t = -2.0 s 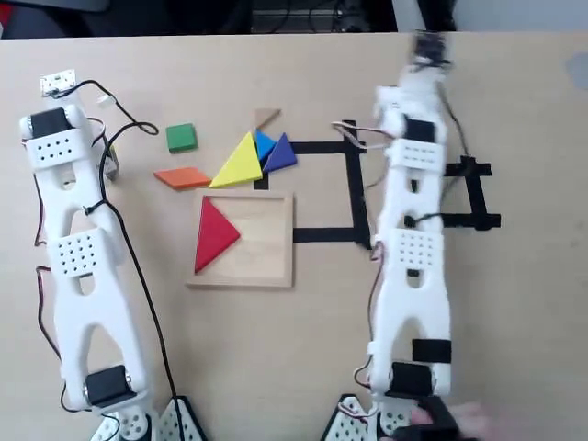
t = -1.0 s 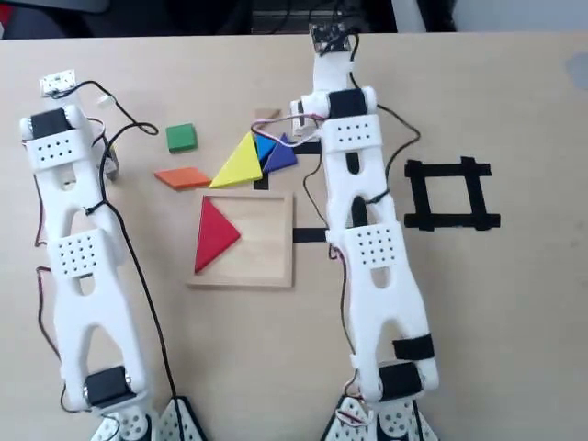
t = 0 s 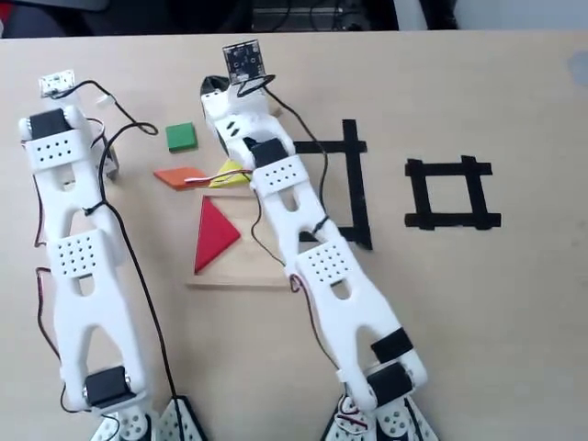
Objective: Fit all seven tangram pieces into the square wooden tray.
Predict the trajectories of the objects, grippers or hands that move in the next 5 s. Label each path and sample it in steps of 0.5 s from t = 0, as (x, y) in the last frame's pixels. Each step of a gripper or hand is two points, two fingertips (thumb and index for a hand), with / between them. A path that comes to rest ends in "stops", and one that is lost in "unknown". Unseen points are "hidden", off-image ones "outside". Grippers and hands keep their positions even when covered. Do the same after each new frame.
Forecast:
small light blue triangle: hidden hidden hidden hidden hidden (288, 143) (285, 151) (282, 158) (280, 164) stops
dark blue triangle: hidden hidden hidden hidden hidden (296, 159) (299, 171) (302, 183) (304, 193) stops
left gripper: (114, 179)/(103, 181) (114, 179)/(103, 181) (114, 179)/(103, 181) (114, 179)/(103, 181) (114, 179)/(103, 181) (113, 178)/(102, 180) (119, 178)/(108, 179) (125, 177)/(114, 178) (126, 169)/(115, 170) (110, 146)/(99, 148) (112, 186)/(99, 188)
right gripper: (211, 84)/(254, 96) (226, 111)/(263, 114) (240, 138)/(271, 133) (254, 156)/(277, 144) (272, 158)/(294, 145) (308, 140)/(329, 128) (309, 146)/(330, 132) (311, 153)/(330, 137) (323, 144)/(343, 127) (366, 99)/(392, 85) (356, 160)/(383, 145)

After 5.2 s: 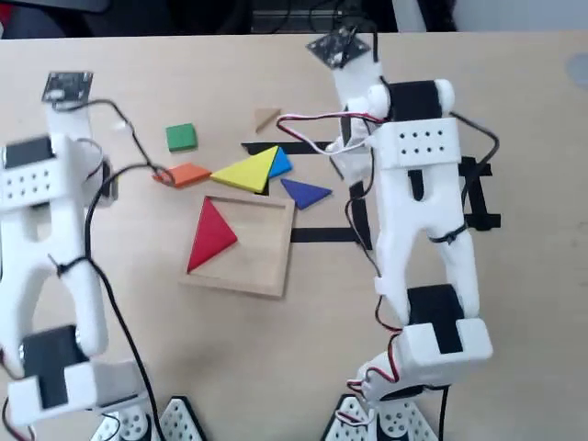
large yellow triangle: (250, 171) (250, 171) (250, 171) (250, 171) (250, 171) (250, 171) (245, 169) (230, 167) (184, 168) (152, 172) (151, 177)
orange parallelogram: (182, 175) (182, 175) (182, 175) (182, 175) (181, 175) (180, 175) (176, 172) (169, 170) (128, 172) (99, 181) (101, 192)
left gripper: (112, 202)/(99, 204) (146, 193)/(133, 190) (226, 175)/(195, 160) (273, 188)/(226, 160) (268, 188)/(225, 160) (263, 187)/(224, 161) (253, 184)/(225, 164) (233, 192)/(208, 169) (186, 195)/(159, 172) (152, 197)/(123, 173) (163, 154)/(124, 137)
right gripper: (353, 184)/(379, 169) (332, 197)/(357, 186) (381, 191)/(406, 186) (388, 194)/(414, 190) (386, 195)/(412, 191) stops

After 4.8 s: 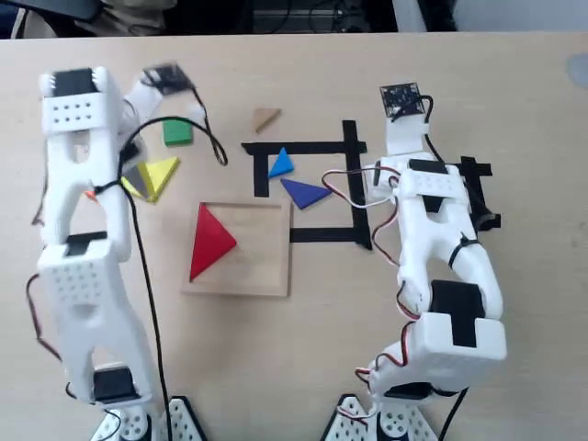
large yellow triangle: (151, 177) (151, 177) (146, 181) (142, 186) (140, 188) (140, 188) (139, 189) (138, 191) (138, 191) (130, 226) (130, 226)
green square: (178, 132) (178, 132) (171, 135) (164, 138) (163, 139) (162, 141) (155, 151) (148, 160) (148, 160) (155, 205) (155, 205)
left gripper: (152, 199)/(118, 175) (180, 86)/(133, 81) (181, 129)/(132, 119) (181, 172)/(132, 158) (161, 138)/(112, 131) (164, 115)/(114, 110) (166, 143)/(115, 135) (143, 160)/(99, 146) (144, 134)/(97, 129) (153, 184)/(107, 168) (105, 110)/(57, 106)
hand on the left: outside (126, 425)/(122, 388) outside outside outside (95, 435)/(109, 408) outside outside outside outside outside

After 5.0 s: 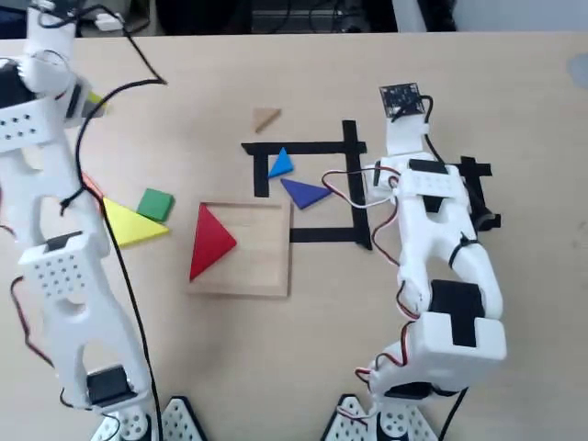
small light blue triangle: (280, 164) (280, 164) (280, 164) (280, 164) (280, 164) (280, 164) hidden (280, 166) (273, 170) (267, 178) (265, 184)
left gripper: (105, 110)/(57, 106) (73, 191)/(26, 178) (89, 193)/(41, 183) (188, 151)/(139, 145) (229, 151)/(177, 146) (128, 179)/(83, 180) (108, 248)/(67, 262) (111, 266)/(70, 283) stops
right gripper: (383, 198)/(410, 194) (382, 198)/(408, 194) (377, 198)/(403, 194) (376, 199)/(402, 194) (370, 199)/(397, 194) (324, 191)/(351, 183) (262, 185)/(289, 177) (260, 176)/(289, 171) (264, 171)/(293, 167) (265, 173)/(291, 168) (264, 179)/(288, 173)

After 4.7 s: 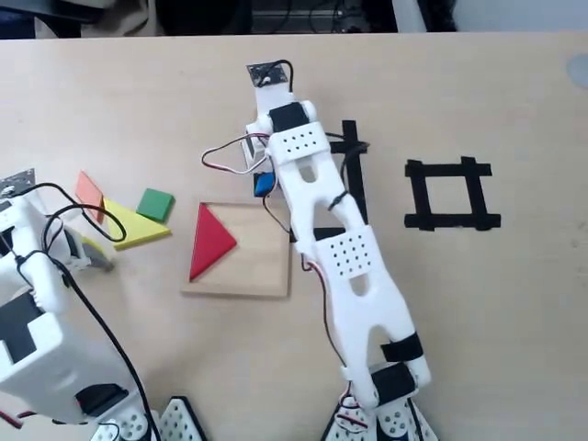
square wooden tray: (237, 247) (237, 248) (237, 249) (239, 254) (243, 260) stops
large red triangle: (210, 243) (209, 244) (209, 245) (210, 251) (211, 260) (211, 260) (211, 260) (214, 264) stops
right gripper: (266, 175)/(290, 169) (263, 181)/(287, 175) (260, 188)/(283, 181) (251, 196)/(275, 187) (239, 203)/(264, 191) (237, 201)/(263, 190) (238, 197)/(261, 185) (223, 211)/(245, 196) (216, 205)/(241, 191) (218, 205)/(243, 193) (220, 208)/(244, 197)

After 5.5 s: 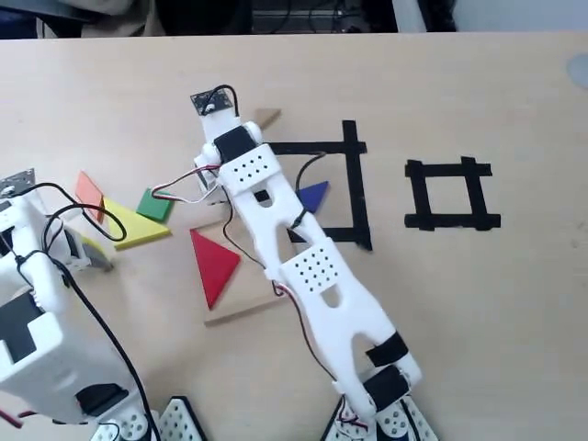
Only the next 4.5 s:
small light blue triangle: hidden (232, 199) (232, 200) (231, 200) hidden hidden hidden hidden (220, 190) (221, 189)
left gripper: (112, 266)/(70, 284) (112, 266)/(70, 284) (112, 266)/(70, 284) (112, 266)/(70, 284) (112, 266)/(70, 284) (112, 266)/(70, 284) (112, 266)/(70, 284) (119, 242)/(75, 256) (147, 193)/(99, 197) (208, 199)/(154, 191)
right gripper: (221, 204)/(246, 194) (220, 203)/(245, 193) (221, 203)/(244, 192) (218, 208)/(241, 196) (207, 221)/(231, 208) (207, 217)/(232, 204) (213, 212)/(237, 199) (227, 201)/(251, 189) (259, 190)/(286, 177) (351, 190)/(380, 174)

